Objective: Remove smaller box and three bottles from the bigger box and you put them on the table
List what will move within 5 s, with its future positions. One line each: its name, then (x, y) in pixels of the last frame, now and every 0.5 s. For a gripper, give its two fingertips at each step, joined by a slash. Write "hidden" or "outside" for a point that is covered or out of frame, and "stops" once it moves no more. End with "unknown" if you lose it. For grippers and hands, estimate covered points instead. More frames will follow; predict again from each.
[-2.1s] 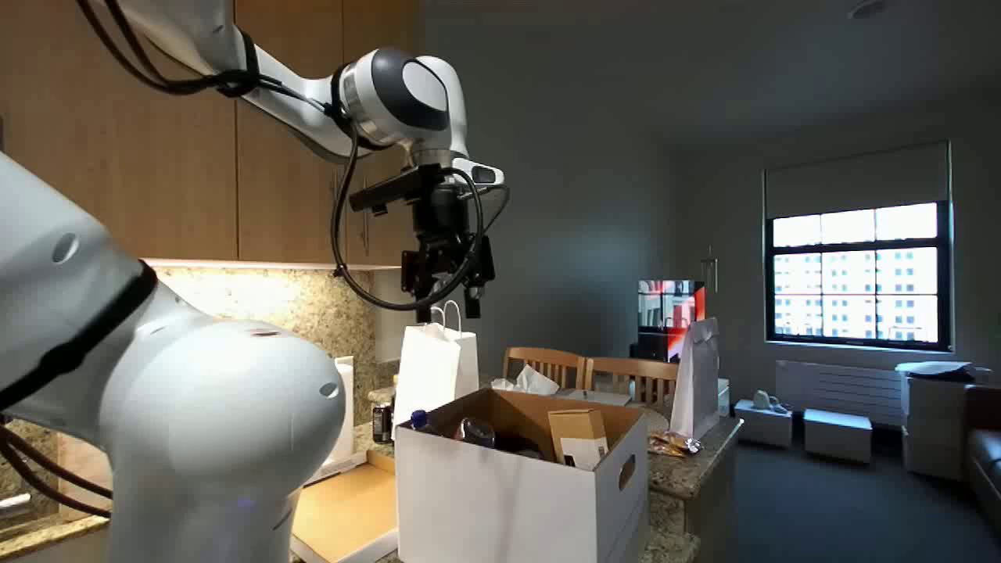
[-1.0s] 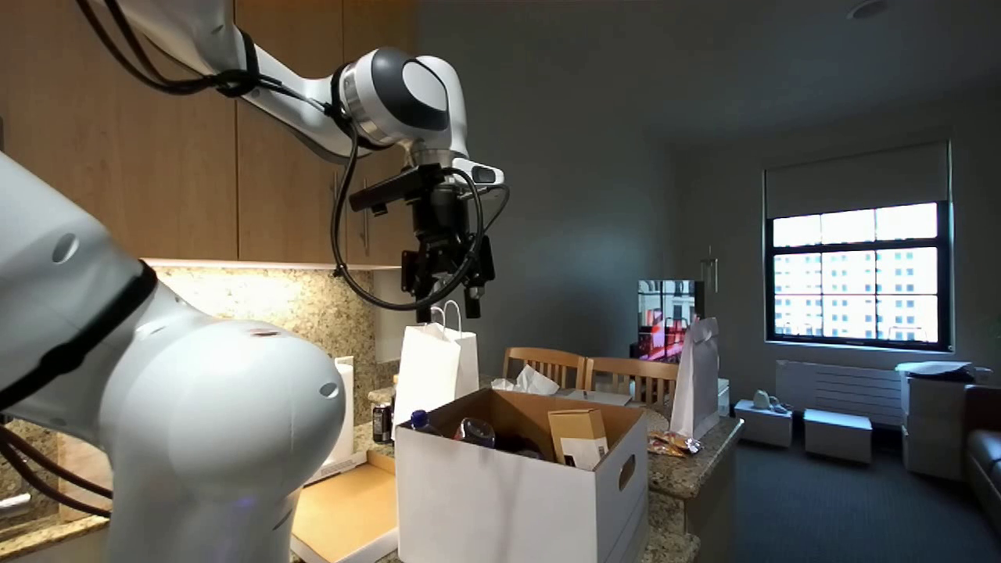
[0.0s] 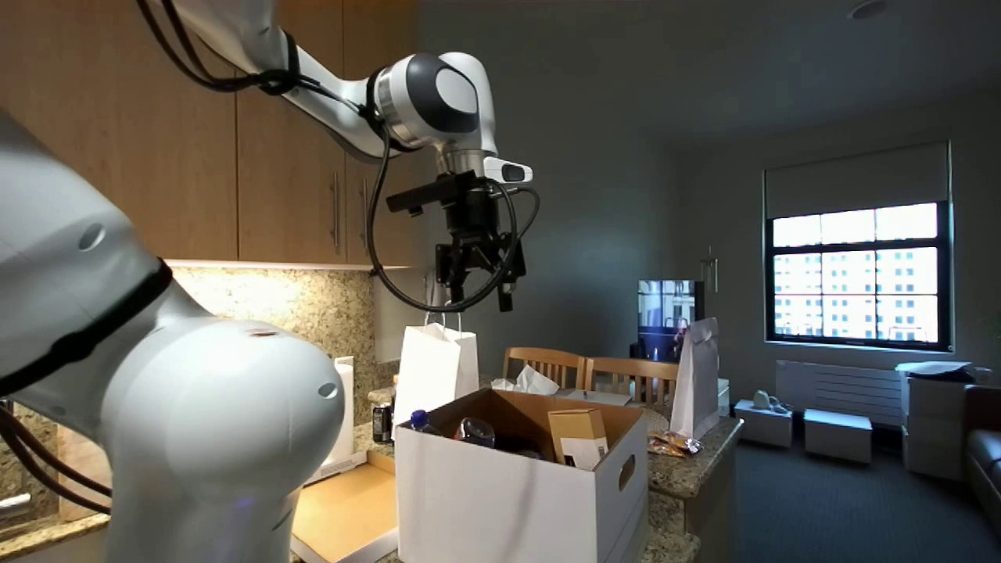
gripper: (503, 311)/(460, 313) (521, 319)/(479, 319) (527, 329)/(483, 328) (559, 345)/(506, 350) (588, 340)/(529, 351) (588, 337)/(531, 349) (583, 305)/(534, 322) (596, 332)/(553, 341) (596, 339)/(553, 346) (599, 365)/(556, 370) (601, 377)/(560, 382)

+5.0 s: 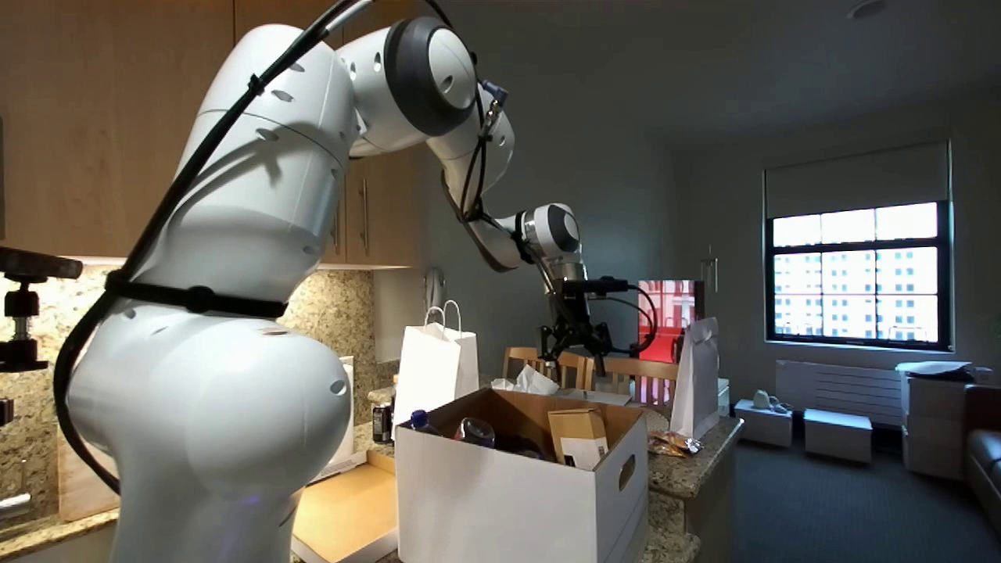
small brown cardboard box: (585, 464) (585, 464) (585, 464) (583, 464) (580, 463) (548, 434) (511, 383) (488, 341) (449, 322) (408, 338) (392, 375)
gripper: (601, 377)/(560, 382) (605, 405)/(564, 409) (609, 428)/(574, 432) (607, 435)/(592, 438) (591, 432)/(578, 434) (555, 403)/(541, 404) (514, 347)/(500, 349) (491, 308)/(478, 311) (448, 292)/(436, 295) (401, 307)/(389, 311) (365, 327)/(354, 329)

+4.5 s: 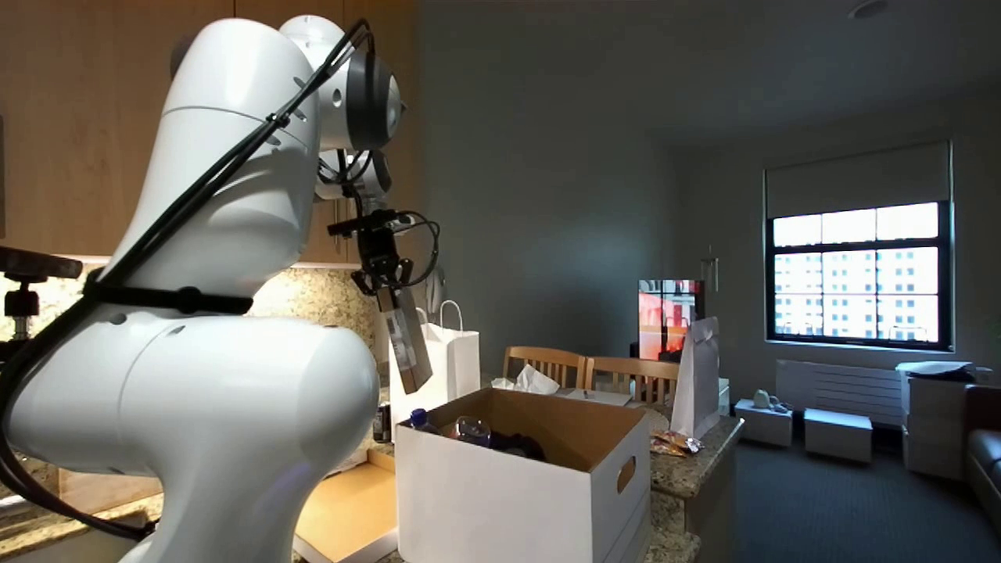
small brown cardboard box: (405, 339) (391, 378) (377, 416) (373, 449) (371, 474) (366, 480) (355, 491) (354, 498) stops
gripper: (398, 309)/(386, 312) (364, 329)/(353, 331) (377, 376)/(367, 376) (371, 442)/(361, 441) (362, 447)/(342, 448) (363, 443)/(327, 442) (362, 435)/(324, 431) (378, 424)/(343, 416) (400, 411)/(367, 402) (411, 376)/(376, 368) (419, 372)/(386, 362)

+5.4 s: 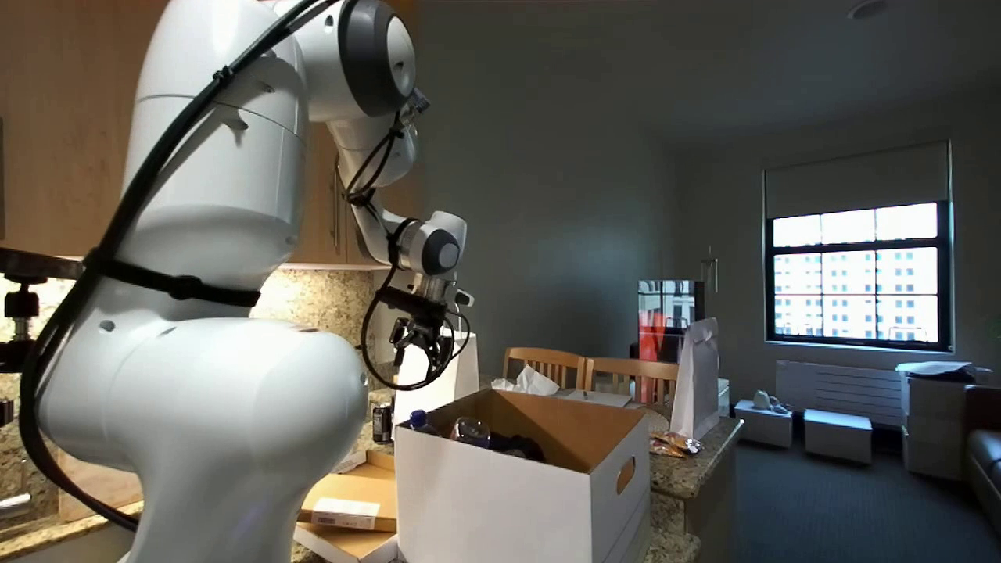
gripper: (427, 381)/(399, 367) (441, 389)/(421, 374) (443, 405)/(430, 390) (433, 423)/(424, 405) (419, 430)/(415, 411) (410, 430)/(408, 414) (410, 426)/(409, 419) (411, 423)/(410, 420) (421, 422)/(417, 409) (424, 422)/(419, 404) (425, 425)/(423, 416)

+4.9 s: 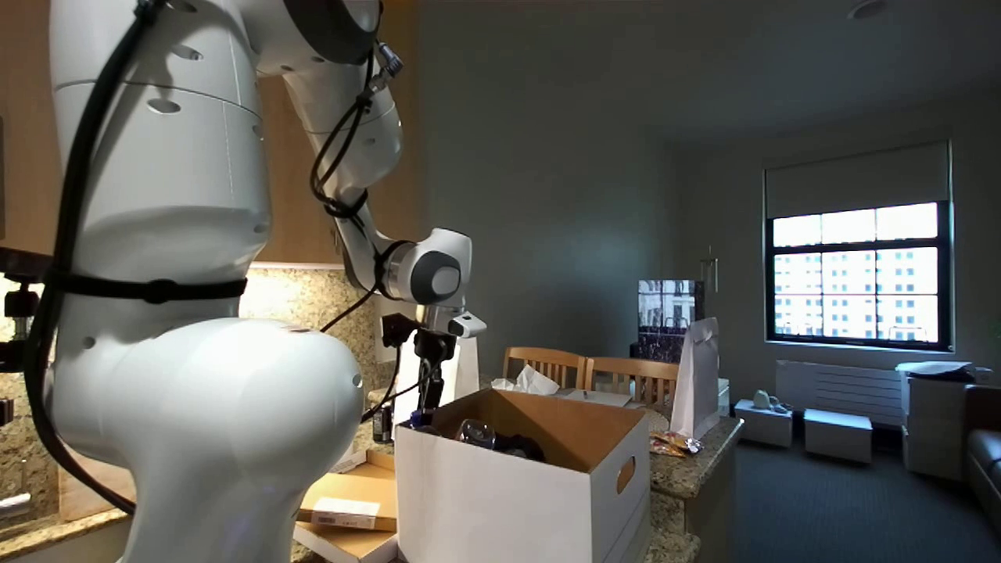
Fiji water bottle with blue cap: (438, 464) (438, 464) (438, 464) (438, 464) (438, 464) (436, 460) (420, 421) (404, 379) (404, 352) (399, 355) (398, 366)
gripper: (425, 425)/(422, 413) (427, 424)/(425, 417) (425, 425)/(422, 412) (422, 426)/(418, 412) (422, 426)/(420, 418) (421, 421)/(418, 414) (407, 385)/(402, 381) (409, 329)/(403, 330) (413, 302)/(404, 304) (404, 314)/(394, 317) (399, 325)/(388, 328)

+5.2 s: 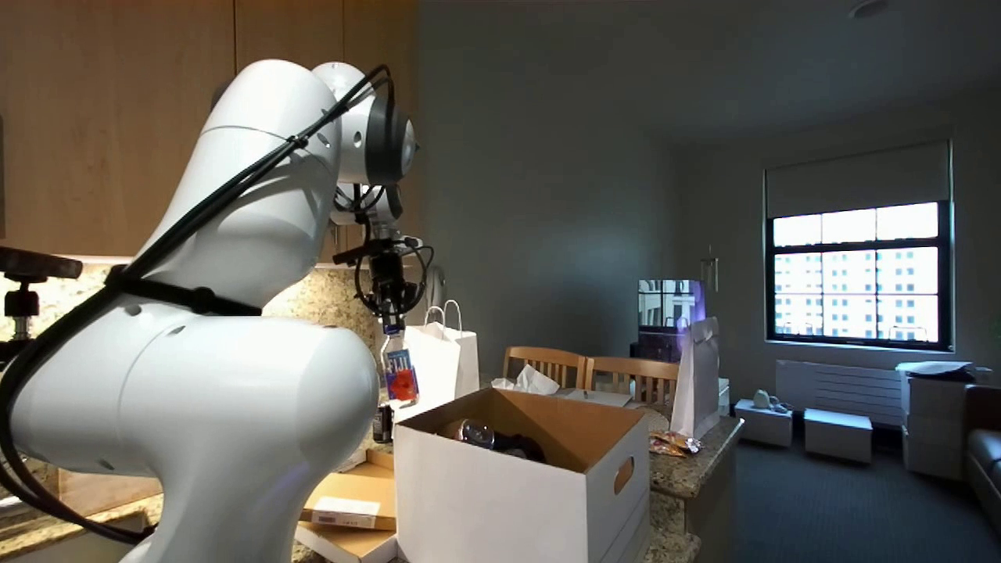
Fiji water bottle with blue cap: (399, 371) (402, 389) (409, 416) (415, 438) (415, 446) hidden hidden hidden hidden hidden hidden
gripper: (401, 331)/(390, 334) (405, 350)/(394, 352) (415, 382)/(403, 382) (425, 406)/(413, 405) (421, 420)/(409, 418) (428, 415)/(416, 414) (433, 414)/(421, 413) (440, 419)/(428, 418) (439, 428)/(428, 427) (441, 431)/(424, 430) (443, 416)/(412, 413)

